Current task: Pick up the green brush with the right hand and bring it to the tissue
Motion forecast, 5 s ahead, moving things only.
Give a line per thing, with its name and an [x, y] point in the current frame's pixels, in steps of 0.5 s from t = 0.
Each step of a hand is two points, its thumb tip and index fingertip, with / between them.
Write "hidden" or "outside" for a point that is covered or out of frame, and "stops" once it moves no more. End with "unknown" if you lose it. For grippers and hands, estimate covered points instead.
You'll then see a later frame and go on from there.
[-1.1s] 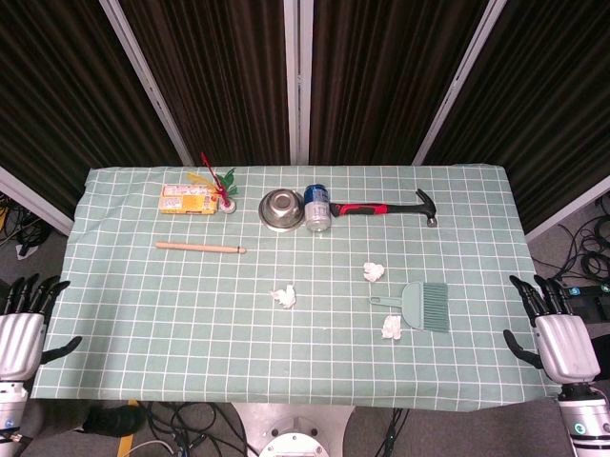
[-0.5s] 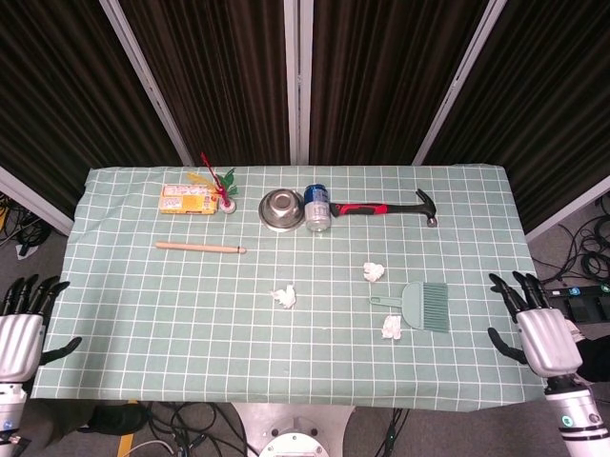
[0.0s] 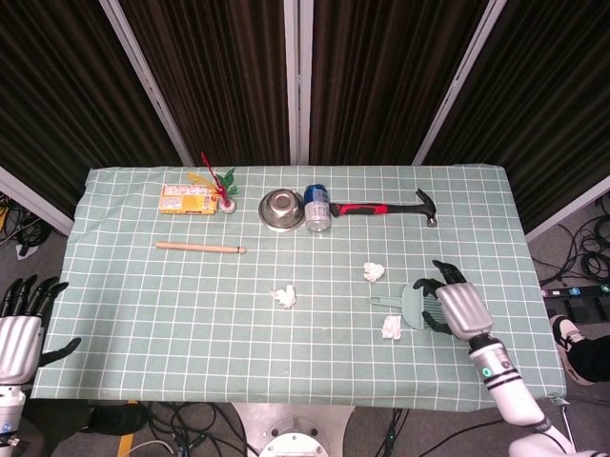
green brush: [417, 306] [417, 306] [417, 306] [416, 306] [413, 305] [400, 283] [369, 268] [323, 281] [306, 282] [371, 299] [399, 312]
crumpled white tissue: [374, 271] [374, 271] [374, 271] [374, 271] [374, 271] [374, 271] hidden hidden [302, 298] stops
right robot hand: [423, 312]/[414, 288] [393, 303]/[386, 285] [386, 308]/[379, 291] [383, 309]/[374, 293] [379, 306]/[373, 293] [375, 283]/[369, 270] [346, 267]/[339, 255] [301, 281]/[294, 269] [287, 285]/[280, 272] [351, 297]/[347, 284] [380, 306]/[378, 293]

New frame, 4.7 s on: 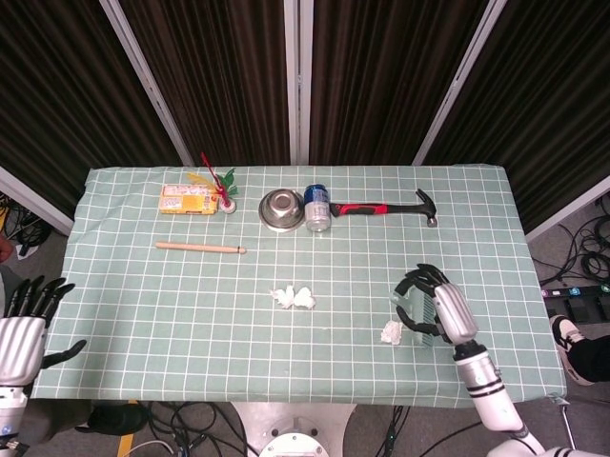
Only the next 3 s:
green brush: [417, 314] [384, 311] [347, 302] [313, 290] [309, 279] [356, 274] [402, 279]
crumpled white tissue: [284, 296] [284, 296] [284, 296] [279, 296] [271, 295] stops
crumpled white tissue: [304, 298] [304, 298] [304, 298] [298, 298] [289, 297] stops
crumpled white tissue: [392, 332] hidden hidden hidden hidden [309, 294] [309, 294]
right robot hand: [397, 308]/[396, 294] [364, 305]/[363, 291] [327, 296]/[326, 283] [292, 284]/[289, 270] [288, 274]/[284, 261] [334, 272]/[329, 258] [379, 278]/[375, 266]

